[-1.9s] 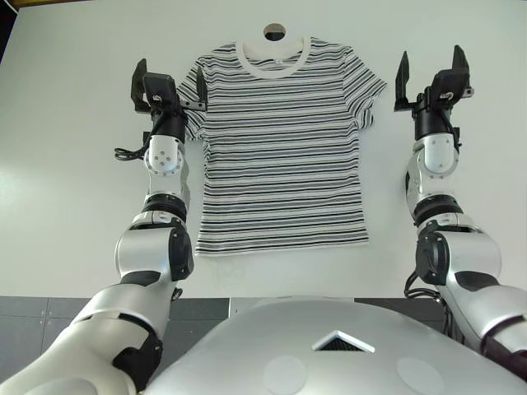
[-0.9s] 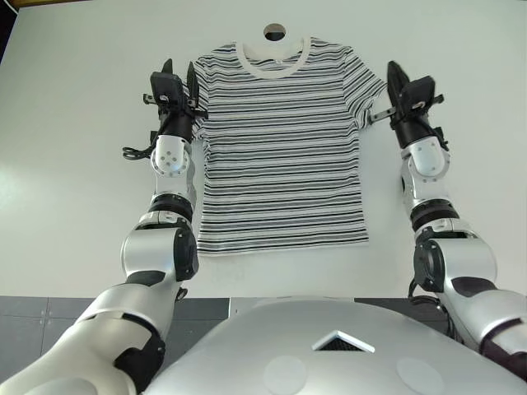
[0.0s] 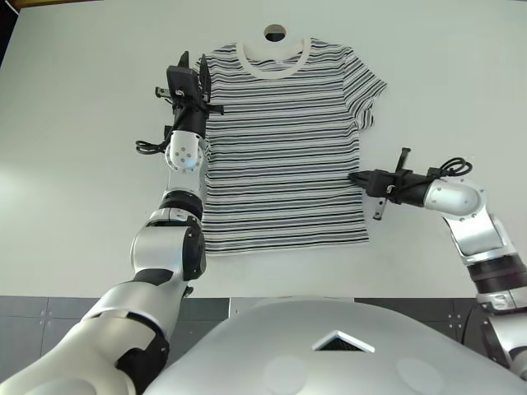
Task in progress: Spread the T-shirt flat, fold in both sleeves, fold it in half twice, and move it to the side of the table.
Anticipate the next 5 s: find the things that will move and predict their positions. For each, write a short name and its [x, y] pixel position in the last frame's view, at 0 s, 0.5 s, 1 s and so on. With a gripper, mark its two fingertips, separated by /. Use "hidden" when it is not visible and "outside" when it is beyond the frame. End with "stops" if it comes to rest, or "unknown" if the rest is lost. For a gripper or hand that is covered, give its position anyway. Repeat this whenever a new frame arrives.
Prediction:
black and white striped T-shirt: [281, 146] [293, 159] [294, 160] stops
left gripper: [187, 51]/[203, 53] [176, 49]/[193, 51] [175, 50]/[197, 54] [177, 63]/[199, 67] [187, 93]/[195, 96] [204, 96]/[207, 98] [222, 78]/[228, 80] [226, 53]/[241, 57] [231, 29]/[254, 35] [222, 26]/[247, 31] [215, 34]/[237, 38]
right gripper: [348, 177]/[349, 174] [365, 202]/[365, 199] [389, 135]/[391, 131] [410, 87]/[413, 82] [425, 66]/[430, 62] [431, 60]/[437, 57] [429, 68]/[434, 65] [414, 88]/[417, 84] [399, 108]/[401, 103] [396, 108]/[398, 104] [382, 96]/[385, 93]

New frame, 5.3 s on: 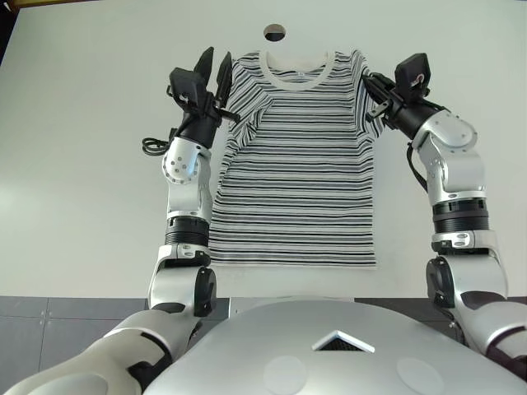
black and white striped T-shirt: [296, 162] [294, 163] [293, 164] [293, 164] [293, 165] [293, 165] [294, 166] [296, 172] [297, 178] [299, 192] [298, 188]
left gripper: [212, 47]/[229, 52] [220, 47]/[230, 51] [223, 46]/[232, 51] [211, 96]/[220, 110] [198, 186]/[203, 210] [210, 211]/[210, 238] [228, 222]/[224, 246] [229, 236]/[225, 253] [229, 251]/[227, 260] [231, 264]/[229, 271] [230, 232]/[230, 240]
right gripper: [362, 77]/[368, 73] [343, 102]/[351, 95] [341, 109]/[355, 96] [376, 149]/[388, 126] [394, 233]/[394, 205] [371, 249]/[365, 224] [362, 249]/[354, 232] [366, 253]/[360, 241] [371, 257]/[366, 249] [377, 265]/[372, 260] [376, 234]/[372, 228]

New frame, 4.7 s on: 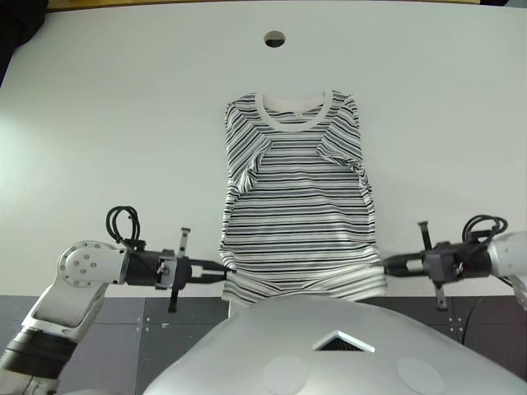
black and white striped T-shirt: [299, 200] [298, 179] [297, 159] [296, 142] [296, 142] [297, 143] [302, 157] [309, 178] [308, 181] [309, 176] [312, 173]
left gripper: [231, 269]/[230, 276] [229, 208]/[229, 215] [226, 147]/[229, 154] [227, 97]/[232, 104] [245, 91]/[248, 95] [271, 116]/[273, 119] [286, 168]/[287, 171] [273, 182]/[274, 185] stops
right gripper: [380, 269]/[374, 264] [373, 211]/[372, 204] [365, 152]/[369, 144] [357, 108]/[364, 98] [345, 119]/[349, 112] [344, 135]/[345, 131] [351, 177]/[352, 174] [337, 208]/[337, 205] [310, 185]/[310, 181] [320, 157]/[321, 154] [365, 137]/[366, 133]

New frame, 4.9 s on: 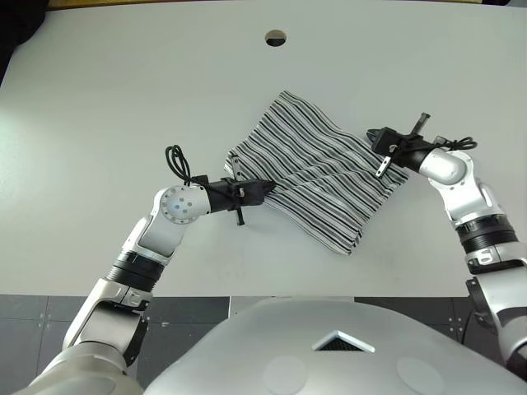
black and white striped T-shirt: [312, 173] [312, 173] [310, 179] [306, 190] [302, 193] [302, 193] [302, 193] [302, 194] [302, 198] [304, 193] [308, 175]
left gripper: [274, 182]/[275, 185] [274, 182]/[275, 185] [269, 176]/[270, 179] [262, 165]/[263, 168] [261, 172]/[262, 177] [258, 196]/[257, 207] [255, 221]/[253, 237] [255, 235]/[251, 257] [258, 242]/[251, 259] [255, 231]/[251, 238] [251, 177]/[251, 187]
right gripper: [366, 134]/[368, 131] [357, 146]/[358, 143] [354, 174]/[354, 171] [349, 211]/[349, 209] [342, 225]/[341, 220] [351, 229]/[346, 220] [360, 234]/[351, 219] [362, 240]/[349, 225] [356, 247]/[343, 239] [356, 238]/[349, 232] [363, 201]/[362, 192]

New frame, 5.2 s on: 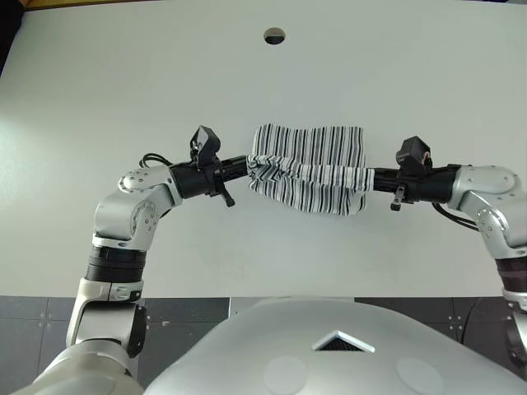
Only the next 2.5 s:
black and white striped T-shirt: [308, 169] [308, 164] [308, 164] [308, 164] [330, 162] [417, 160]
left gripper: [251, 156]/[253, 167] [253, 143]/[263, 151] [239, 117]/[247, 120] [218, 67]/[222, 70] [226, 73]/[230, 77] [220, 70]/[224, 73]
right gripper: [367, 181]/[367, 171] [348, 142]/[358, 131] [367, 92]/[372, 86] [307, 139]/[310, 136] [322, 152]/[325, 149] [436, 152]/[437, 149]

